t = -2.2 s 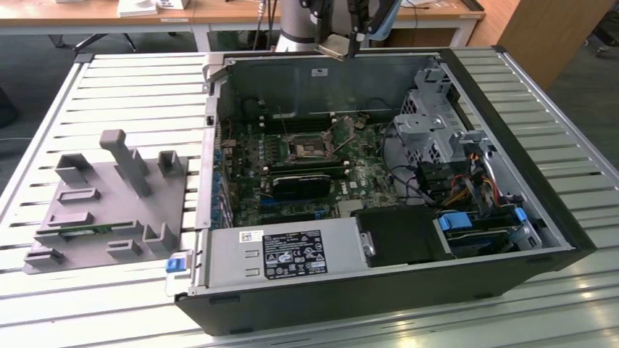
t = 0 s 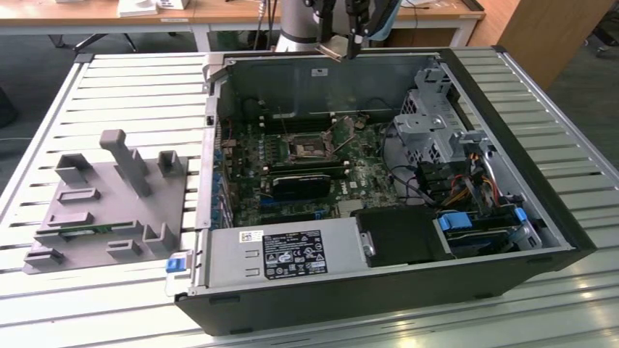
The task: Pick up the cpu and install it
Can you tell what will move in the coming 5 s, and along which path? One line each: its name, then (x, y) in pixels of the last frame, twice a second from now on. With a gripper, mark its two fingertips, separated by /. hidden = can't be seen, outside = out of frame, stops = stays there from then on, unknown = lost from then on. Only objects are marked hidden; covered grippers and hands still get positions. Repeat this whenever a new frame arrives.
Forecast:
square silver CPU: (335, 47) (335, 48) (336, 48) (337, 49) (338, 49) (339, 50) (341, 52) (342, 53) (342, 56) (341, 60) (340, 63)
gripper: (348, 71)/(325, 57) (348, 72)/(326, 57) (348, 73)/(328, 57) (347, 74)/(329, 58) (346, 76)/(331, 58) (345, 77)/(333, 59) (344, 79)/(334, 60) (343, 80)/(336, 61) (342, 82)/(337, 63) (341, 84)/(336, 65) (337, 87)/(334, 68)

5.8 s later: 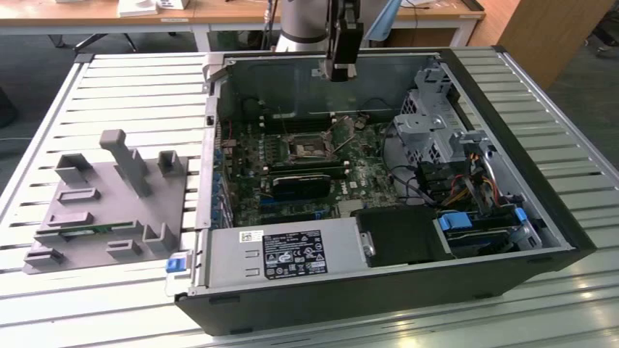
square silver CPU: (339, 69) (337, 74) (336, 79) (335, 84) (333, 89) (333, 94) (332, 98) (330, 101) (328, 104) (325, 108) (322, 111)
gripper: (336, 94)/(333, 75) (335, 99)/(332, 80) (335, 104)/(332, 85) (333, 108)/(330, 89) (332, 113)/(329, 94) (331, 117)/(328, 99) (330, 122)/(328, 103) (330, 124)/(327, 106) (331, 126)/(326, 107) (330, 128)/(324, 109) (322, 133)/(316, 114)

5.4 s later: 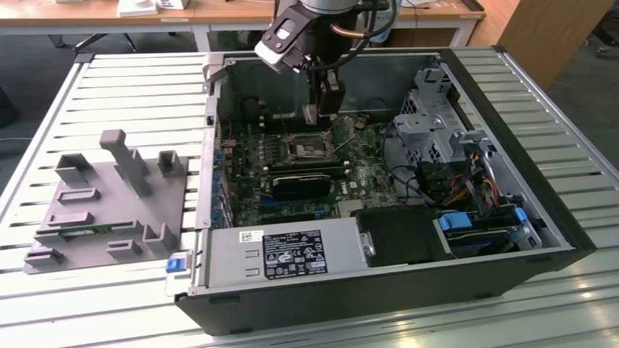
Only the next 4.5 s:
square silver CPU: (320, 113) (320, 114) (319, 116) (319, 117) (318, 120) (318, 122) (318, 124) (317, 126) stops
gripper: (321, 135)/(315, 117) (321, 136)/(315, 118) (321, 137)/(315, 119) (321, 138)/(315, 120) (320, 140)/(315, 122) (320, 142)/(314, 123) (320, 145)/(314, 127) (319, 147)/(314, 129) stops

